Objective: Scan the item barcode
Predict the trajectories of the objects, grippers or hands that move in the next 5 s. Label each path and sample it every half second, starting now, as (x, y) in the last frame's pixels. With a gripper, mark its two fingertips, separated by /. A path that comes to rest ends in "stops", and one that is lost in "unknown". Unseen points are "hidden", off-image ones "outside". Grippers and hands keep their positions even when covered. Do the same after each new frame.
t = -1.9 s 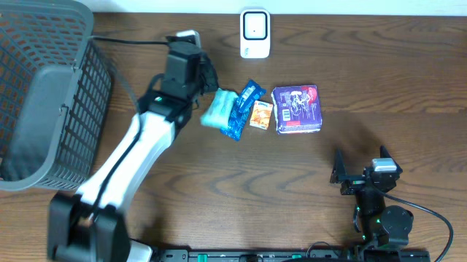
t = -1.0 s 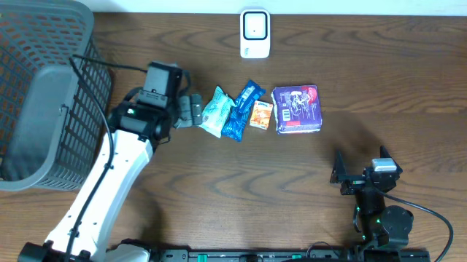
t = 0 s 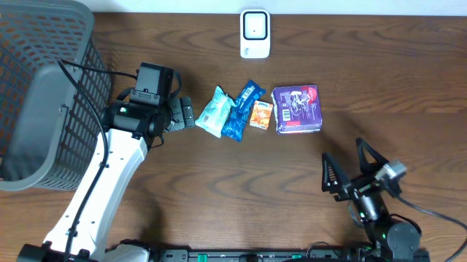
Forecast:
purple and red package: (297, 109) (297, 109) (297, 109) (297, 109) (299, 110) (338, 96) (397, 92) (380, 96) (363, 100) (356, 99) (356, 95)
robot's right gripper: (325, 153)/(356, 139) (330, 127)/(364, 123) (318, 91)/(349, 92) (313, 101)/(331, 104) (309, 107)/(309, 107) (357, 87)/(357, 87) (404, 92)/(404, 92) (330, 96)/(353, 90) (374, 73)/(403, 79) (356, 121)/(365, 124) (352, 112)/(359, 115)

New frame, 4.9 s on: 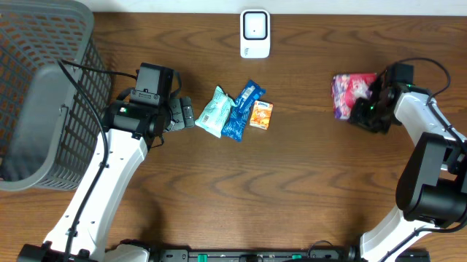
purple and red package: (355, 96) (357, 91) (359, 85) stops
robot's right gripper: (350, 120)/(357, 123) (352, 105)/(361, 110) (367, 93)/(378, 98) (330, 91)/(345, 95) (311, 95)/(327, 95) (271, 104)/(289, 103) (254, 104)/(269, 104) (249, 108)/(265, 108) (330, 78)/(352, 85) (379, 79)/(397, 89) (371, 92)/(372, 93)

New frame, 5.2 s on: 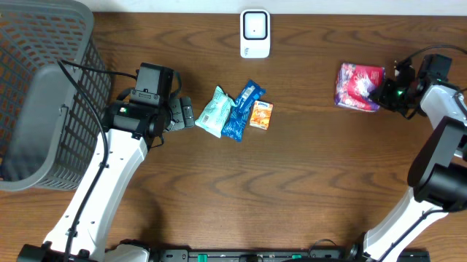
purple and red package: (360, 87) (378, 75) (345, 92) (333, 99) (332, 100) (331, 100) (331, 99) (305, 57) (267, 23) (238, 53) (229, 76)
robot's right gripper: (373, 96)/(373, 96) (388, 74)/(388, 74) (321, 101)/(329, 98) (326, 71)/(345, 70) (307, 95)/(325, 89) (309, 90)/(323, 83) (317, 91)/(317, 91) (292, 42)/(292, 42) outside outside outside

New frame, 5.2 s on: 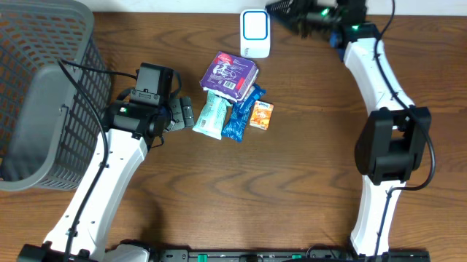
purple and red package: (229, 76) (229, 76) (229, 76) (229, 76) (228, 75) (227, 75) (249, 25) (264, 7) (274, 13) (359, 15) (444, 61)
robot's right gripper: (266, 12)/(268, 16) (259, 45)/(282, 58) (248, 63)/(266, 77) (245, 59)/(258, 73) (243, 66)/(253, 75) (245, 68)/(246, 68) (268, 13)/(269, 13) outside (263, 10)/(263, 9) outside (440, 51)/(440, 51)

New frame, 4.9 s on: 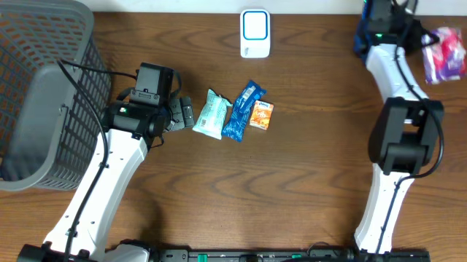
purple and red package: (444, 55) (444, 82) (418, 76) (418, 76) (418, 76) (454, 89) stops
small orange packet: (261, 115) (261, 115) (261, 115) (261, 115) (261, 115) (261, 115) (261, 115) (262, 116) (267, 124) (272, 131) (275, 135)
robot's right gripper: (438, 40)/(439, 39) (437, 83)/outside (391, 73)/(429, 75) (397, 53)/(397, 53) (392, 79)/(392, 79) (432, 93)/(433, 94) (413, 50)/(440, 66) (301, 81)/(327, 90) (251, 92)/(272, 86) (255, 118)/(272, 114) (270, 126)/(291, 121)

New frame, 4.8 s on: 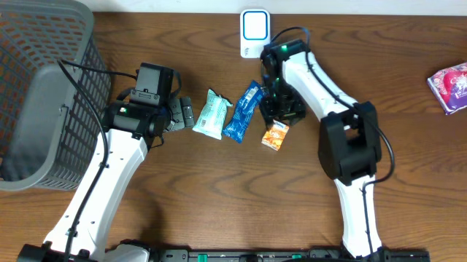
small orange packet: (275, 135) (275, 135) (275, 135) (280, 130) (293, 124) (301, 121) (301, 121) (298, 117) hidden hidden hidden
robot's right gripper: (269, 130)/(289, 126) (277, 132)/(289, 129) (269, 154)/(269, 154) (267, 142)/(267, 142) (290, 109)/(291, 109) (308, 101)/(326, 99) (302, 118)/(313, 116) (303, 116)/(303, 116) (288, 24)/(288, 24) (265, 15)/(265, 15) (304, 18)/(304, 18)

